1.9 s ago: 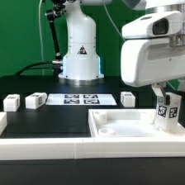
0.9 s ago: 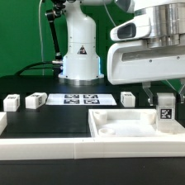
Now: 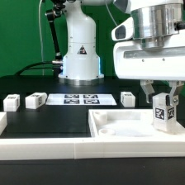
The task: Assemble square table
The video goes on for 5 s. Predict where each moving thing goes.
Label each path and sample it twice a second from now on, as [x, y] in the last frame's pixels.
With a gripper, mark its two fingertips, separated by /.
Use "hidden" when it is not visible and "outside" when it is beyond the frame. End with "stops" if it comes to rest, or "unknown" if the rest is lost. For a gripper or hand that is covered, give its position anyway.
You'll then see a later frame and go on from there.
white table leg with tags: [164, 113] [166, 113] [169, 114] [169, 114] [169, 114] [169, 114] [167, 113] [166, 113] [164, 114] [166, 114] [166, 114]
gripper: [156, 103]/[169, 105] [157, 103]/[167, 105] [152, 102]/[179, 106] [153, 105]/outside [151, 106]/outside [153, 107]/[183, 102] [161, 106]/[175, 104] [158, 105]/[174, 105] [158, 104]/[172, 106] [163, 104]/[173, 106] [158, 103]/[178, 107]

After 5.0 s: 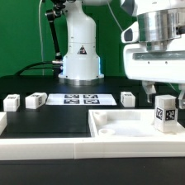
gripper: [158, 103]/[178, 107] [152, 104]/outside [150, 106]/outside [151, 107]/[183, 103] [159, 106]/[174, 104] [158, 106]/[174, 105] [158, 105]/[172, 106] [164, 104]/[174, 107] [167, 104]/[173, 107] [165, 103]/[176, 108] [156, 104]/[183, 107]

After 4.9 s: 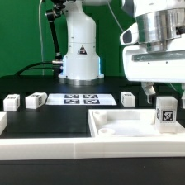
gripper: [156, 104]/[182, 107] [153, 105]/outside [151, 105]/outside [156, 106]/[179, 104] [160, 105]/[175, 104] [158, 104]/[174, 105] [163, 103]/[174, 105] [165, 103]/[173, 105] [158, 100]/[182, 105] [152, 102]/outside [150, 103]/outside

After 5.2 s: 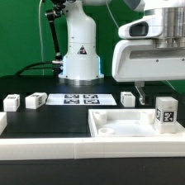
gripper: [149, 104]/[183, 103] [155, 104]/[175, 103] [158, 104]/[173, 103] [158, 103]/[174, 104] [162, 102]/[174, 104] [166, 102]/[173, 105] [166, 102]/[173, 105] [159, 99]/[183, 105] [155, 101]/outside [153, 102]/outside [150, 104]/[183, 102]

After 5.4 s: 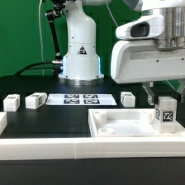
white table leg with tags: [166, 115] [165, 115] [157, 116] [154, 115] stops
white square tabletop: [132, 126] [132, 126] [127, 125] [124, 124] stops
gripper: [152, 104]/[179, 102] [158, 103]/[174, 103] [151, 103]/[167, 104] [144, 103]/[167, 105] [138, 89]/[173, 89] [136, 81]/[171, 81] [135, 86]/[169, 86] [132, 87]/[165, 86] [131, 89]/[161, 88] [129, 89]/[157, 88] [127, 91]/[152, 90]

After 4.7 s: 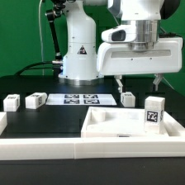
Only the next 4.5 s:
gripper: [127, 91]/[153, 90] [125, 91]/[150, 90] [121, 93]/[145, 92] [119, 96]/[142, 95] [119, 96]/[142, 95] [118, 97]/[141, 95] [118, 99]/[141, 97] [117, 100]/[140, 99] [116, 103]/[138, 101] [115, 104]/[137, 102]

